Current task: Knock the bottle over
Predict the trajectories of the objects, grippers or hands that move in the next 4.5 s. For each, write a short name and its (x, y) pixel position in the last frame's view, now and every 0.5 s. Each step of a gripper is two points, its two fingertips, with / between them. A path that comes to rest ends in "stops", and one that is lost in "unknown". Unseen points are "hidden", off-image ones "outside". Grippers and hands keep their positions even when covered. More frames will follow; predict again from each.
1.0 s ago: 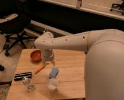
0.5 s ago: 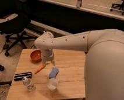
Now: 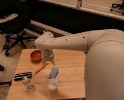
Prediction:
robot's right gripper: (43, 65)/(55, 64) (43, 65)/(55, 64) (43, 65)/(55, 64) (42, 65)/(55, 64) (33, 66)/(46, 63) (24, 71)/(38, 66) (13, 81)/(28, 73) (9, 86)/(13, 83) (11, 92)/(12, 91) (23, 85)/(24, 84)

